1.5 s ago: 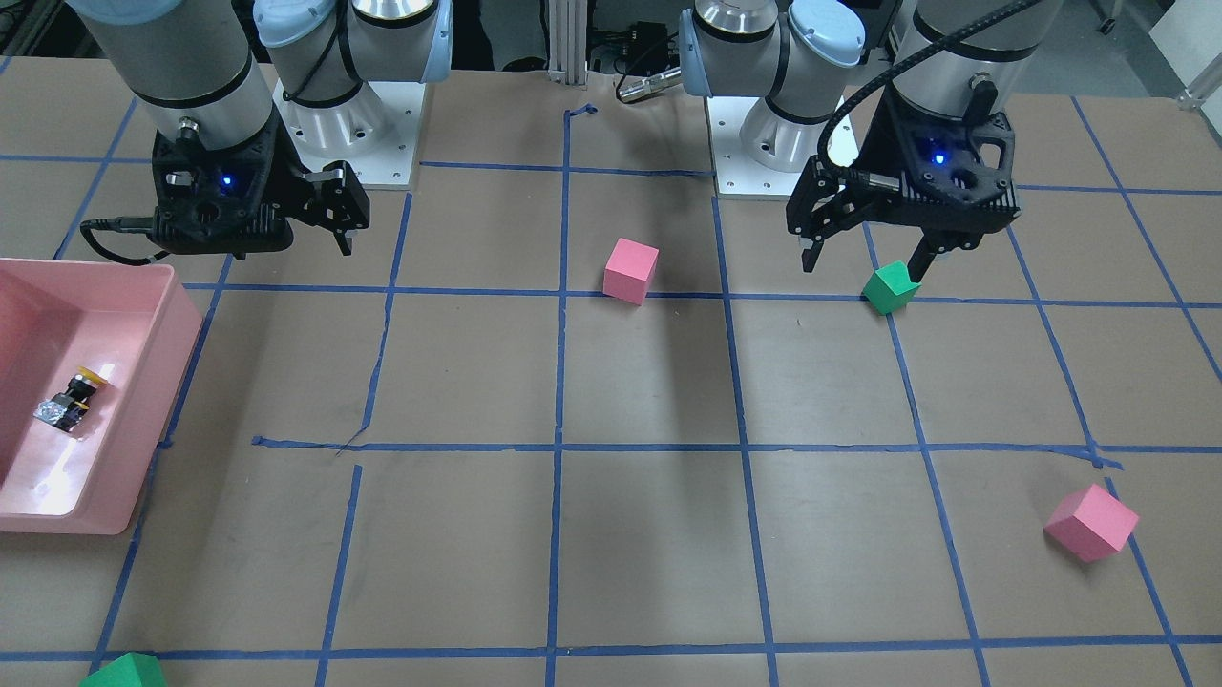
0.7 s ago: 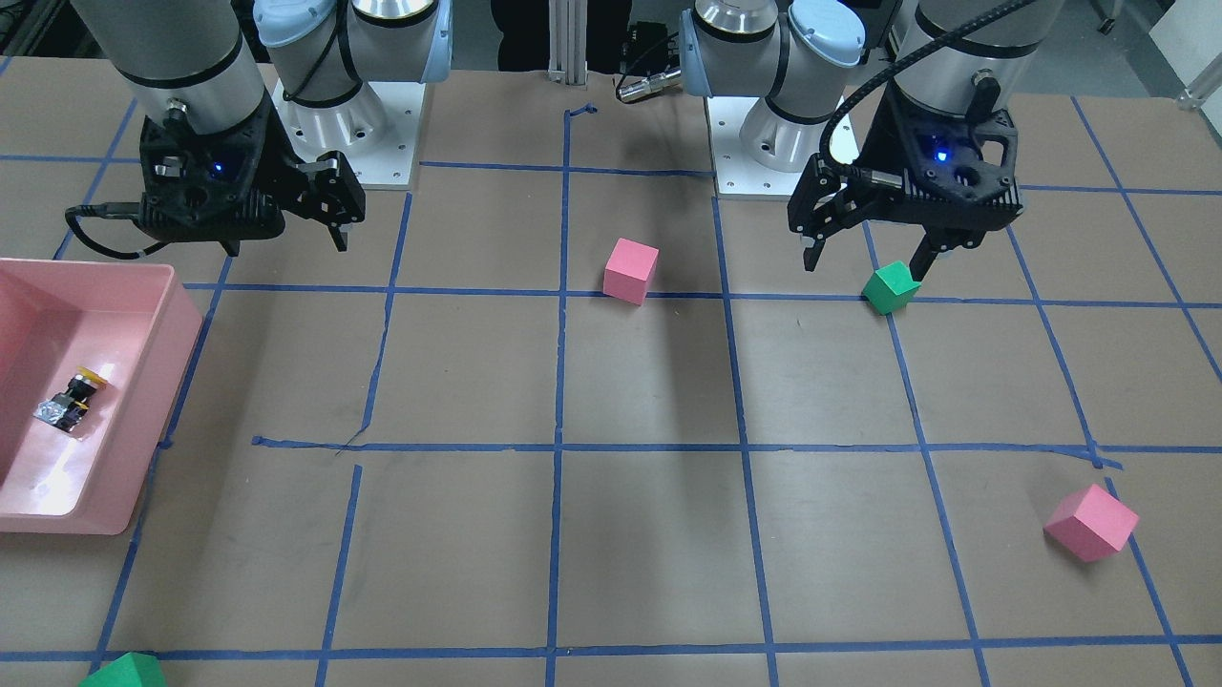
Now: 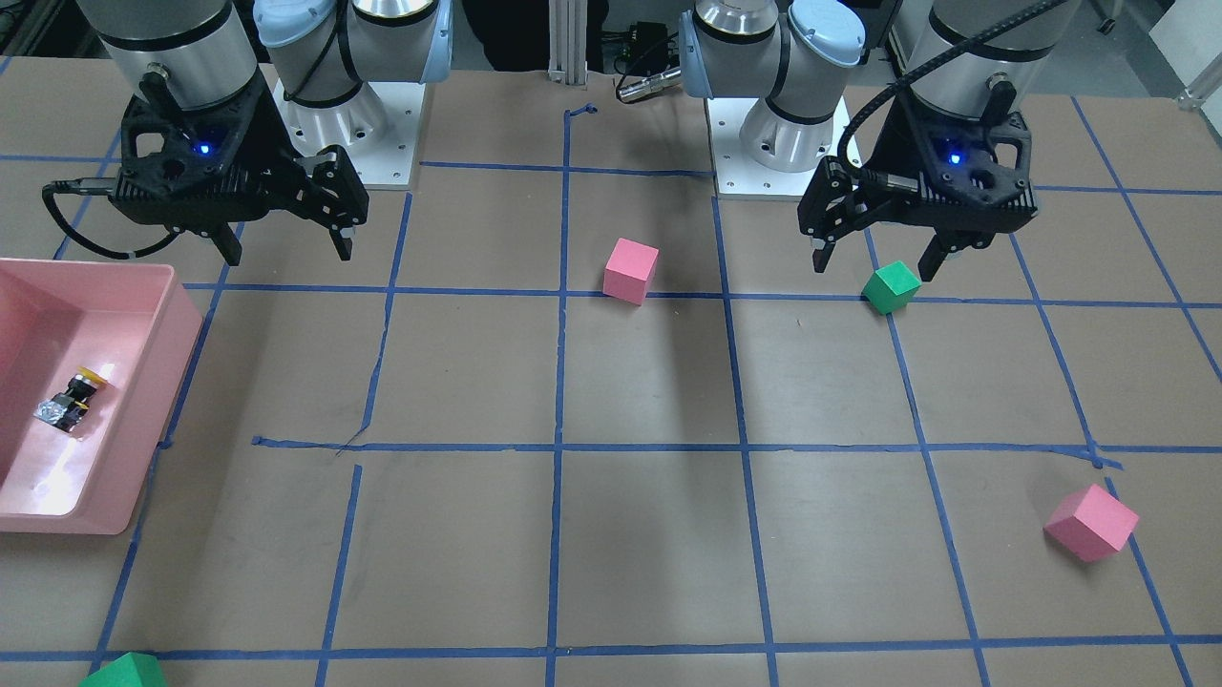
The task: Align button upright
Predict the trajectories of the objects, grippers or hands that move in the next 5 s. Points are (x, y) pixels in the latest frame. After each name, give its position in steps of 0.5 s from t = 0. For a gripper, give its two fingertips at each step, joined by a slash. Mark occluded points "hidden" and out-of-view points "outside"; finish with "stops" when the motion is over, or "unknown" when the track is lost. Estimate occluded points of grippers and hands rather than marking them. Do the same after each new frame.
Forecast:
yellow-capped push button: (71, 399) (71, 399) (71, 399) (71, 399) (71, 399) (71, 399) (71, 399) (71, 399) (89, 403) (125, 413) (160, 422)
robot's right gripper: (345, 254)/(243, 259) (268, 279)/(169, 275) (63, 316)/outside (23, 375)/outside (94, 404)/(26, 386) (108, 402)/(39, 386) (109, 402)/(40, 391) (105, 405)/(52, 397) (71, 395)/(38, 389) (40, 382)/(0, 377) (194, 418)/(154, 412)

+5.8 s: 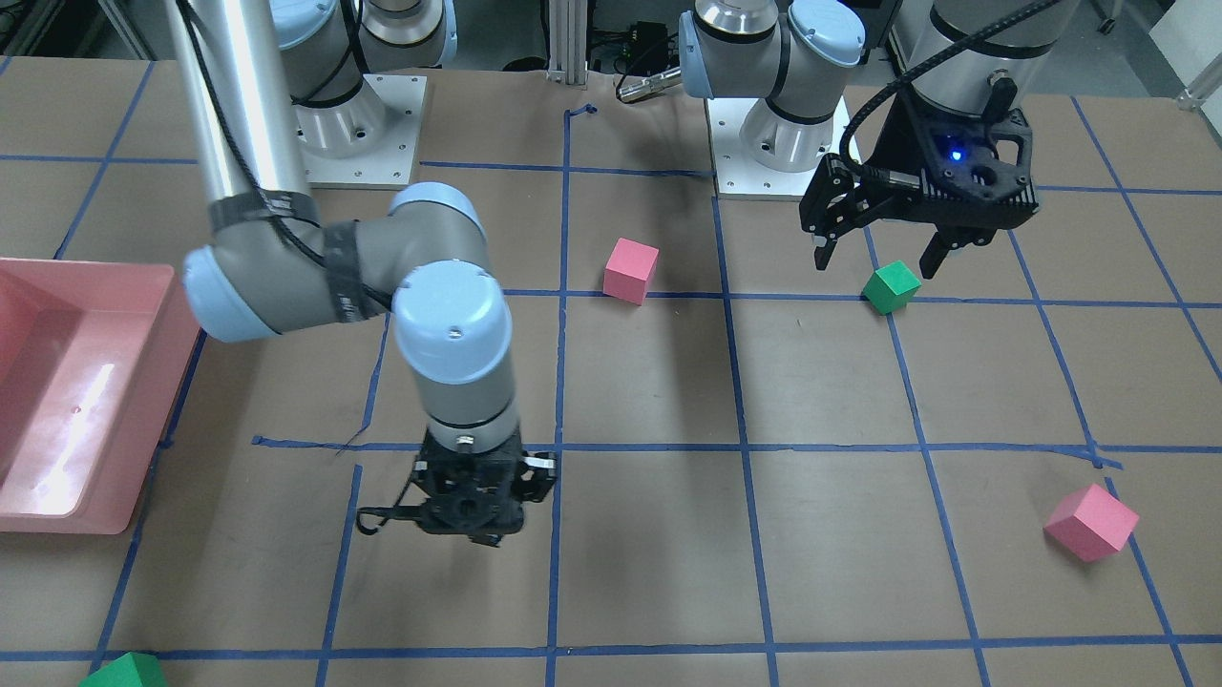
robot's left gripper: (919, 272)/(822, 265) (919, 271)/(822, 264) (924, 260)/(826, 253) (929, 265)/(828, 258) (909, 283)/(812, 278) (842, 315)/(752, 312) (764, 352)/(682, 351) (706, 389)/(630, 390) (661, 445)/(588, 445) (624, 479)/(554, 484) (615, 499)/(549, 501)
robot's right gripper: (510, 508)/(472, 508) (576, 509)/(542, 517) (587, 506)/(556, 520) (599, 503)/(569, 520) (612, 497)/(559, 526) (582, 504)/(507, 533) (478, 480)/(388, 496) (407, 453)/(311, 461) (389, 429)/(296, 429) (335, 405)/(244, 398) (333, 285)/(243, 275)

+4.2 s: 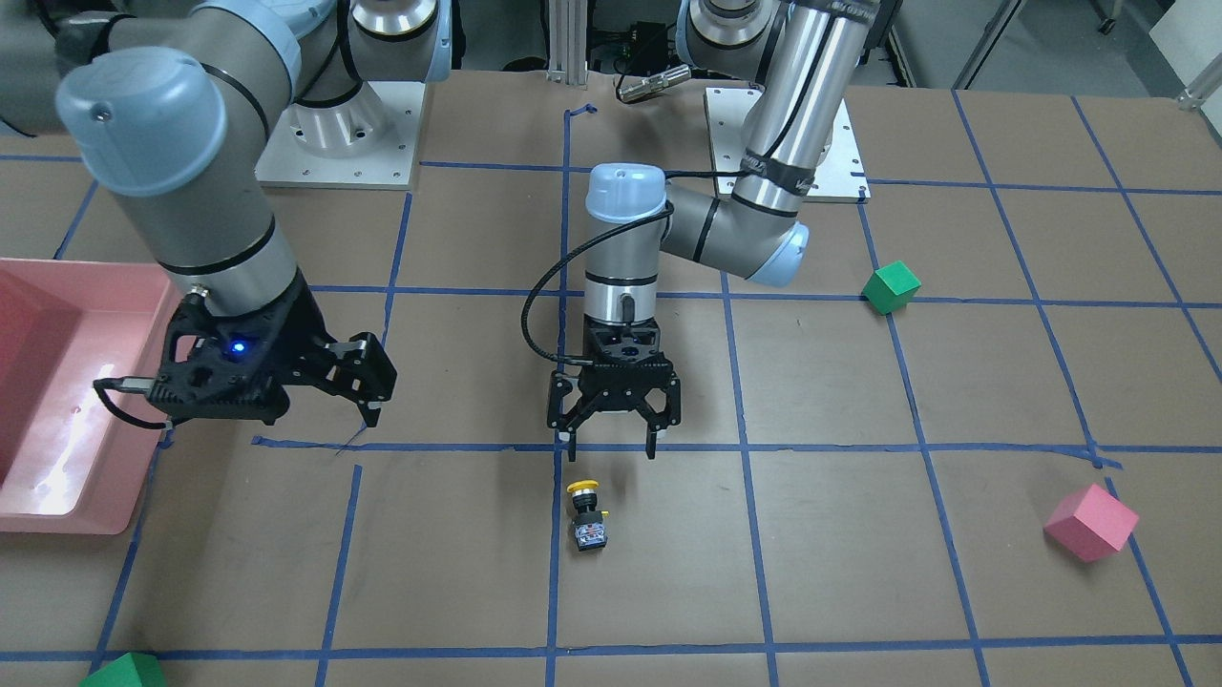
yellow-capped push button: (588, 517) (588, 517) (588, 517) (587, 516) (583, 506) (576, 483) (568, 460) (562, 444) stops
robot's left gripper: (648, 457)/(576, 459) (618, 489)/(549, 493) (614, 500)/(551, 502) (601, 504)/(566, 505) (592, 506)/(559, 507) (587, 479)/(551, 482) (561, 412)/(529, 420) (561, 420)/(535, 434) (562, 419)/(538, 436) (560, 419)/(535, 436) (585, 415)/(528, 450)
robot's right gripper: (373, 420)/(281, 418) (330, 366)/(240, 358) (338, 260)/(248, 252) (328, 215)/(236, 204) stops

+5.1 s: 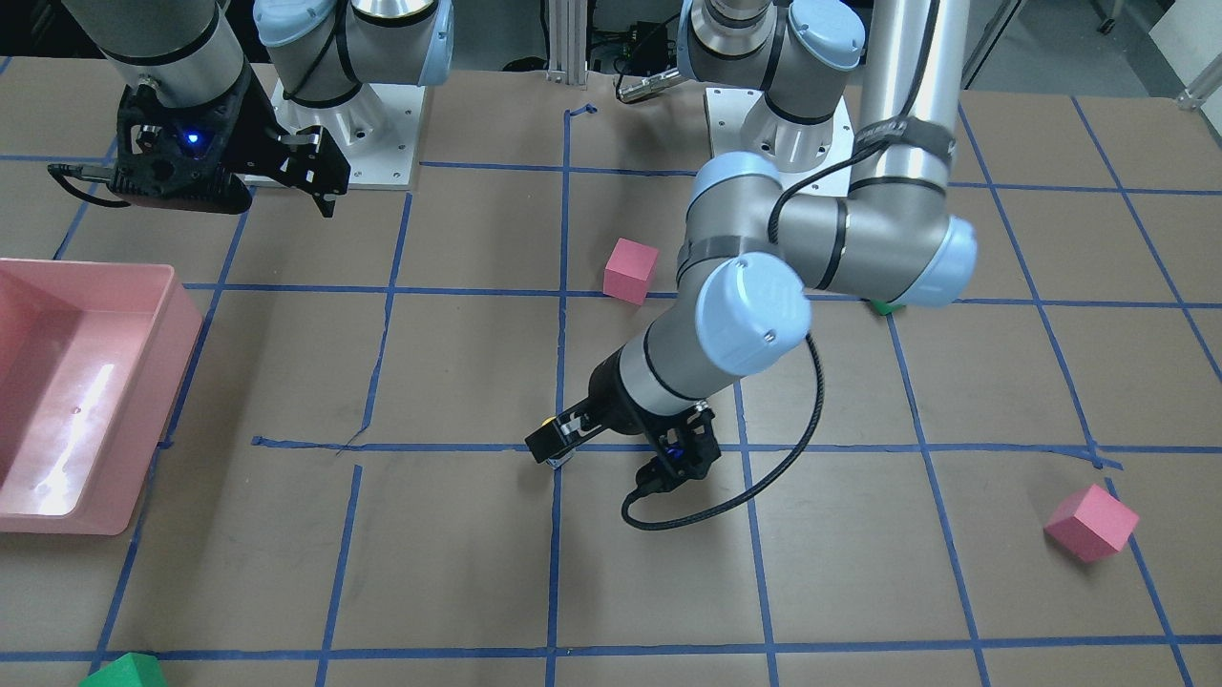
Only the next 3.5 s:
robot's left gripper: (597, 415)/(537, 450) (638, 315)/(569, 343) (757, 271)/(672, 276) (873, 283)/(780, 279) (908, 289)/(810, 289) (889, 305)/(791, 303) (873, 299)/(775, 294) (877, 274)/(780, 270)

